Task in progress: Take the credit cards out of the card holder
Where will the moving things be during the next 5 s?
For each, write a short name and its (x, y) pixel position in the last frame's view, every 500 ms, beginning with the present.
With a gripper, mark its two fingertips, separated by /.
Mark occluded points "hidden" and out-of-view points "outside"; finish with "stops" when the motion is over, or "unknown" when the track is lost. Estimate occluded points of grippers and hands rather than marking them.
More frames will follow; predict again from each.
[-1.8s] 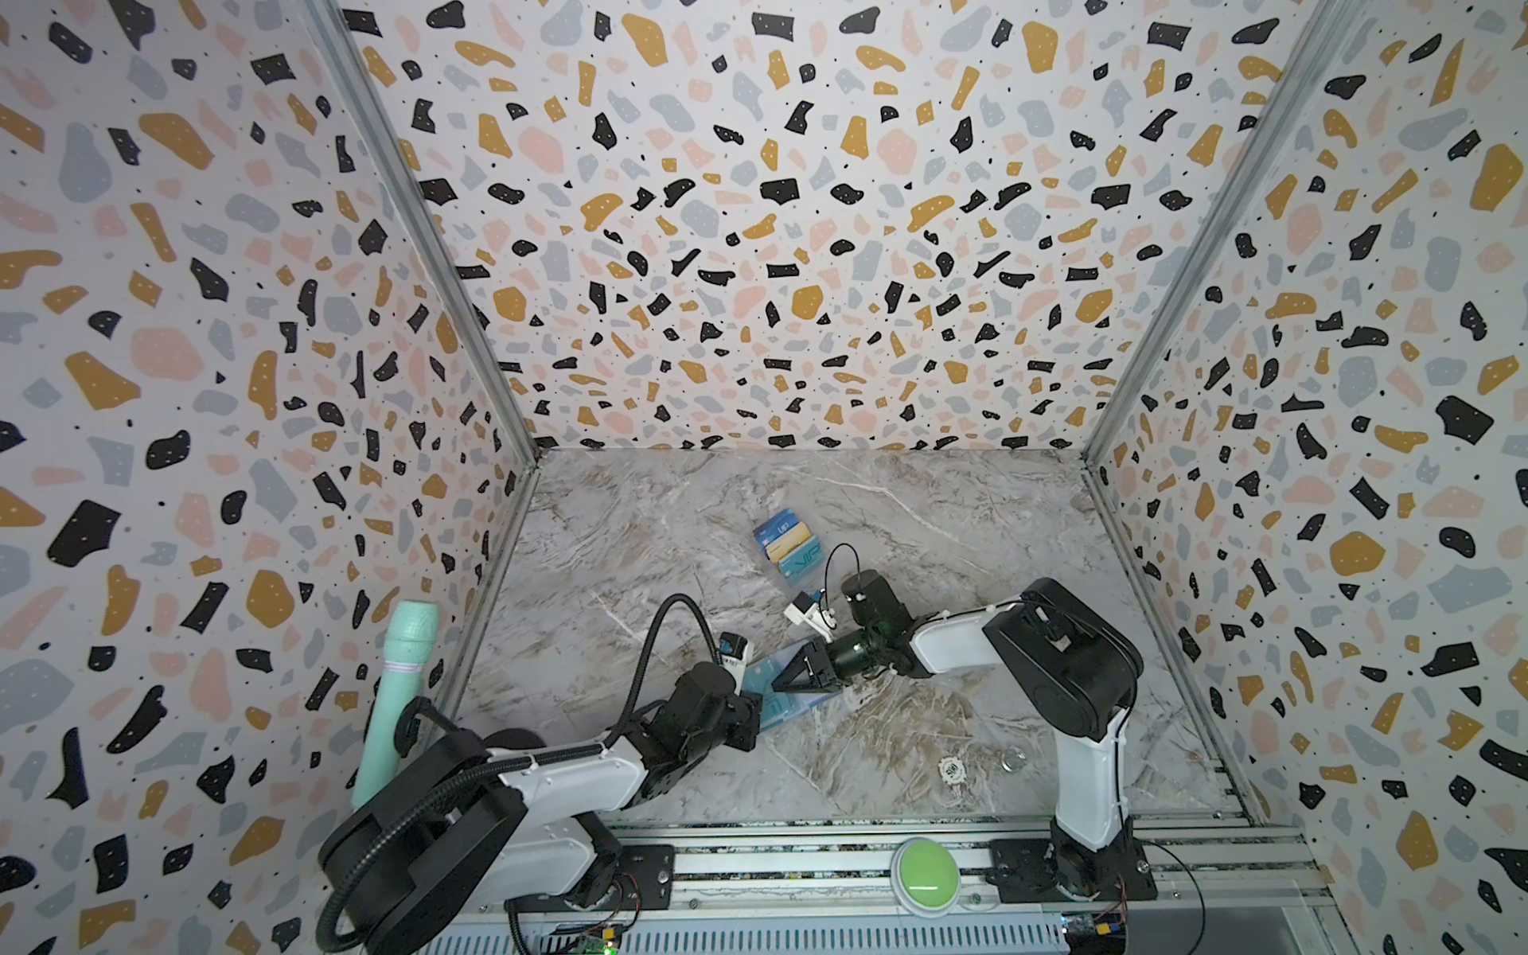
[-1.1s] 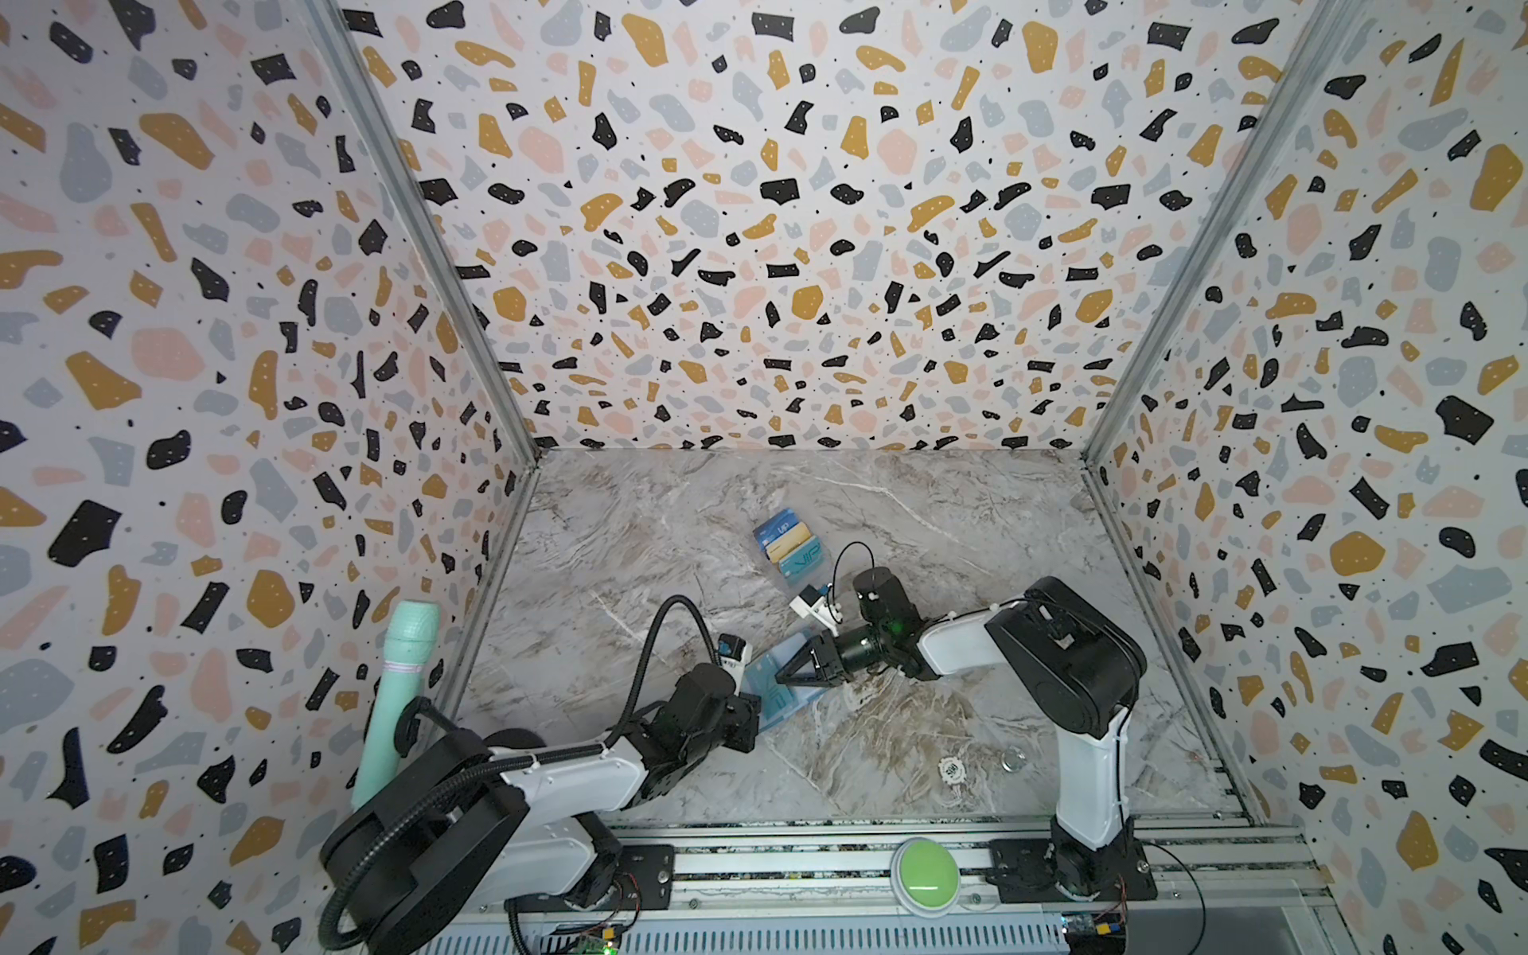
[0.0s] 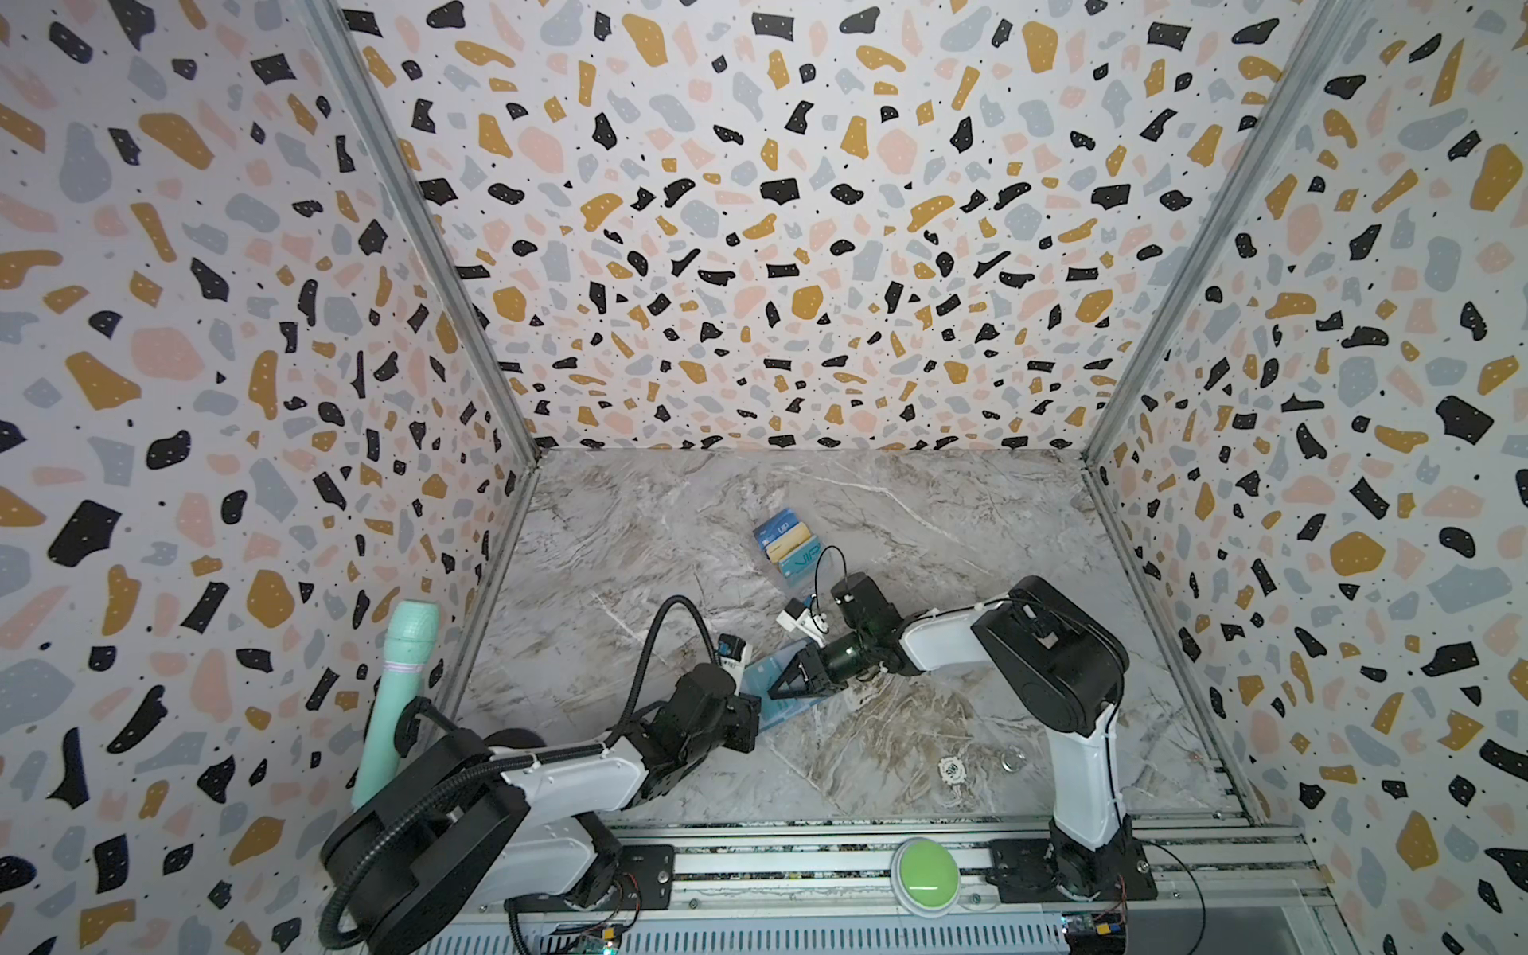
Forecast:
teal VIP card: (771, 685) (773, 683) (781, 678) (792, 670) (803, 665) (818, 659) (834, 653) (842, 653) (838, 662) (838, 665) (838, 635)
robot's left gripper: (758, 703)/(758, 703) (758, 703)/(758, 703) (758, 703)/(758, 703) (758, 703)/(758, 703) (757, 702)/(757, 702) (742, 696)/(748, 697) (777, 616)/(801, 628) (814, 651)/(827, 670) (817, 634)/(828, 651) (824, 635)/(829, 646) (829, 639)/(829, 639)
robot's right gripper: (771, 691)/(776, 693) (774, 687)/(778, 689) (782, 681)/(784, 682) (793, 675)/(794, 675) (808, 663)/(809, 663) (834, 641)/(834, 641) (848, 651)/(848, 651) (852, 661)/(852, 661) (844, 672)/(844, 672) stops

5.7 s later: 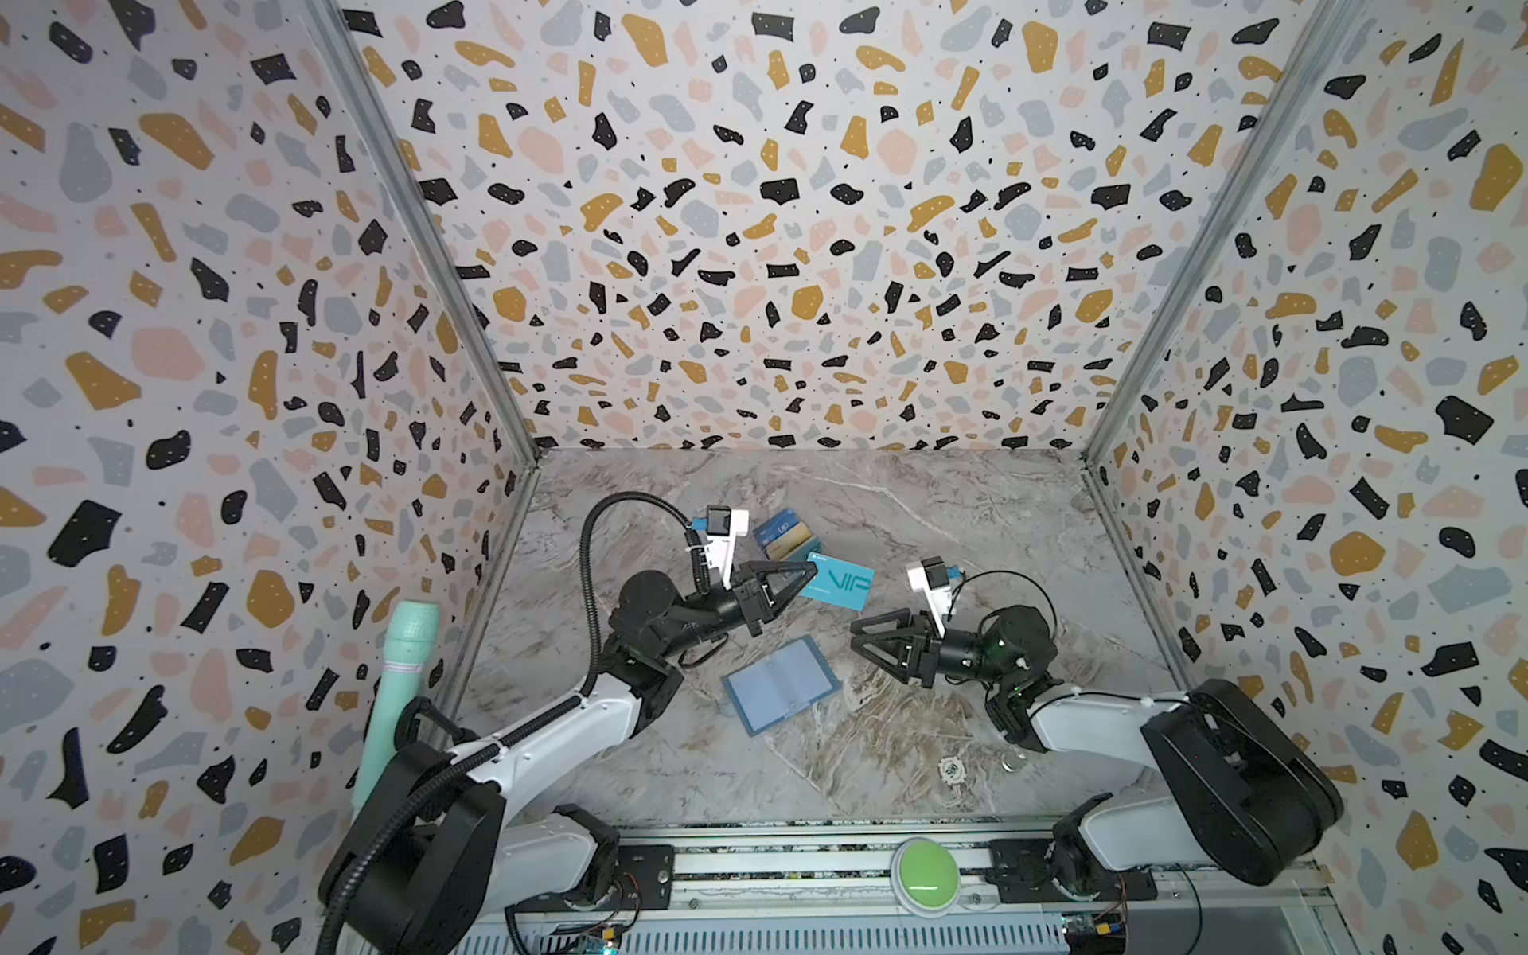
teal VIP card: (838, 580) (824, 575) (826, 578) (841, 587) (853, 624) (844, 664) (839, 668) (833, 671) (832, 669) (828, 651) (821, 603)
robot's left gripper: (814, 566)/(814, 567) (795, 562)/(795, 562) (797, 567)/(797, 567) (790, 567)/(808, 581) (801, 576)/(819, 604) (816, 607)/(824, 631) (827, 636)/(830, 658) (824, 660)/(826, 673) (824, 668)/(824, 671) (822, 662)/(822, 662) (810, 596)/(810, 596)
robot's right gripper: (853, 644)/(852, 630) (841, 605)/(838, 596) (840, 599)/(839, 596) (859, 598)/(859, 598) (879, 639)/(879, 639) (866, 673)/(866, 673) (854, 675)/(854, 674) (852, 676)/(852, 676) (850, 671)/(850, 671) (858, 657)/(866, 632) (887, 622)/(928, 595)

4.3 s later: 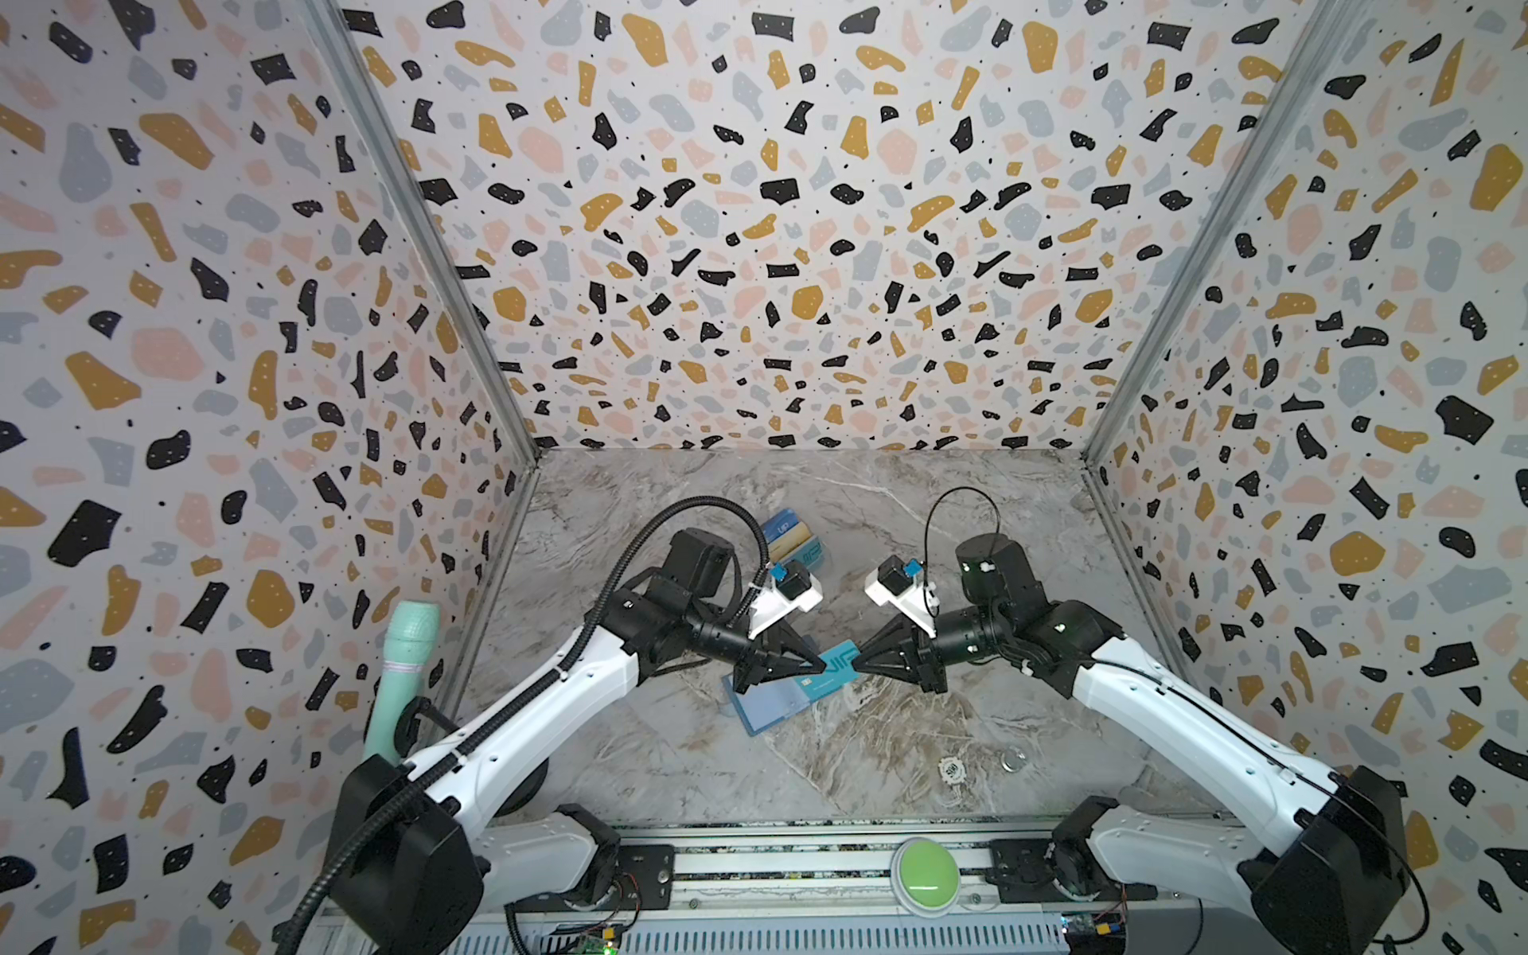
teal VIP card: (831, 668) (824, 626) (817, 568) (808, 559) stops
robot's left gripper: (824, 668)/(824, 668) (815, 627)/(816, 628) (813, 570)/(813, 570) (806, 552)/(806, 552) (797, 547)/(798, 547) (801, 539)/(801, 539) (798, 545)/(798, 545) stops
robot's right gripper: (853, 664)/(854, 659) (876, 630)/(905, 601) (898, 610)/(945, 585) stops

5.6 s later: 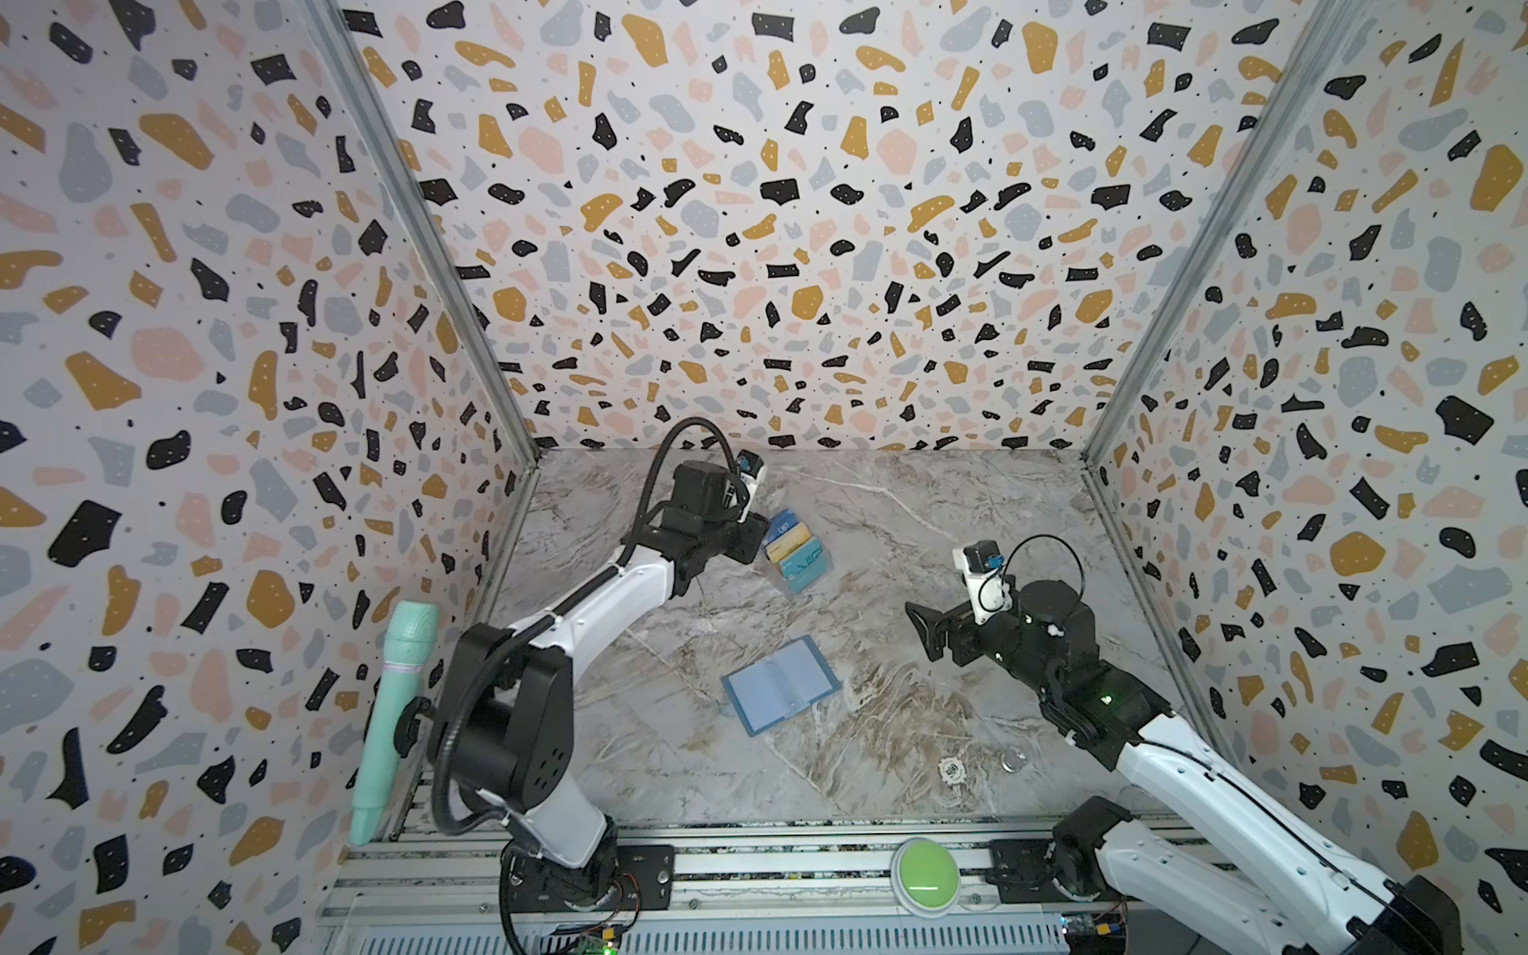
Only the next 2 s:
robot's left gripper: (747, 515)/(770, 526) (632, 569)/(686, 573) (589, 614)/(646, 607) (568, 612)/(625, 599) (568, 605)/(631, 591)
robot's right gripper: (910, 604)/(963, 580) (953, 575)/(1012, 573) (1020, 578)/(1081, 591) (1002, 591)/(1061, 595) (996, 583)/(1055, 584)

